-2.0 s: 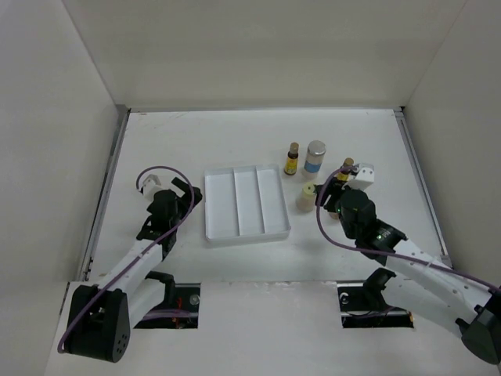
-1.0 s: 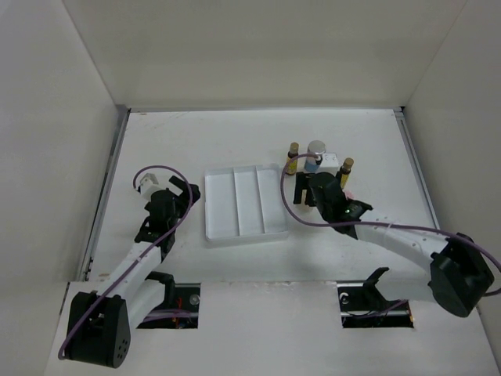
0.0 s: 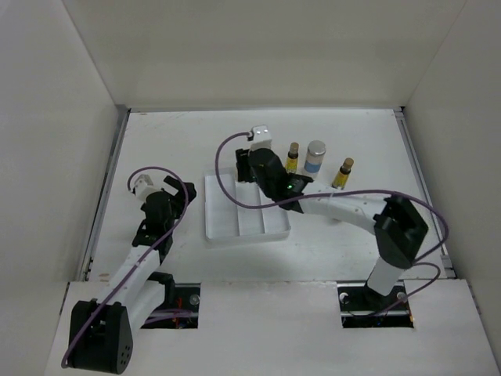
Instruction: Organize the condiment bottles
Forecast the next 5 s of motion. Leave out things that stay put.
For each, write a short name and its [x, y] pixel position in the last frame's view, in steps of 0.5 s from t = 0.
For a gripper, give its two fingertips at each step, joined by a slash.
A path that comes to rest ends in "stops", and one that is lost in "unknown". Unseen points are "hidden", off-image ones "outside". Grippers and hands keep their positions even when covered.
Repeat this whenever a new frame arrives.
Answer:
pink-capped shaker: [340, 207] hidden [340, 207] [340, 207] [332, 207] [292, 210] [251, 213] [222, 215] stops
robot's right gripper: [238, 164]/[253, 160] [216, 183]/[230, 177] [224, 179]/[246, 170] [326, 179]/[353, 188] [339, 192]/[354, 198] [265, 183]/[280, 181] [214, 207]/[228, 200] [231, 182]/[253, 175] [285, 137]/[301, 138] [286, 141]/[301, 141] [290, 145]/[299, 144]

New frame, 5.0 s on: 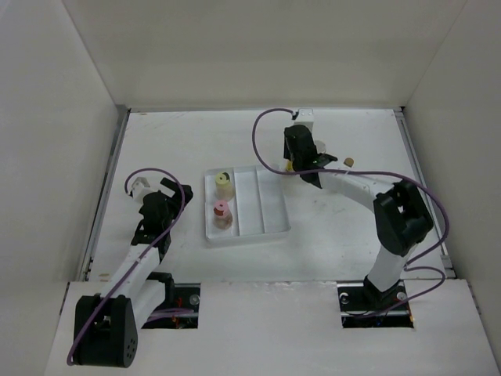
yellow-labelled brown bottle: [291, 158] [255, 164] [249, 172] stops
yellow-labelled brown bottle: [343, 174] [343, 174] [343, 174] [343, 174] [342, 172] [324, 174] [263, 197] [248, 204] stops
silver-lidded jar with blue label: [314, 159] [314, 159] [314, 159] [314, 159] [314, 159] [314, 159] [314, 159] [314, 159] [314, 159] [313, 158] [292, 173]
robot's right gripper: [290, 144]/[300, 144] [252, 149]/[261, 147] [238, 161]/[254, 157] [306, 141]/[330, 144] [345, 160]/[361, 166] [328, 157]/[338, 159] [251, 189]/[260, 186] [232, 194]/[251, 186] [302, 139]/[329, 143] [306, 146]/[324, 148] [281, 151]/[300, 150]

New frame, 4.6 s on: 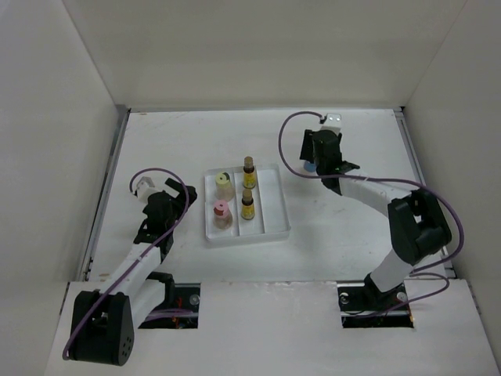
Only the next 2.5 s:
silver-lidded jar with blue label: [313, 158] [288, 176] [273, 187] stops
robot's right gripper: [306, 146]/[324, 148] [271, 157]/[290, 154] [265, 178]/[284, 174] [287, 160]/[313, 160] [340, 176]/[342, 177] unknown

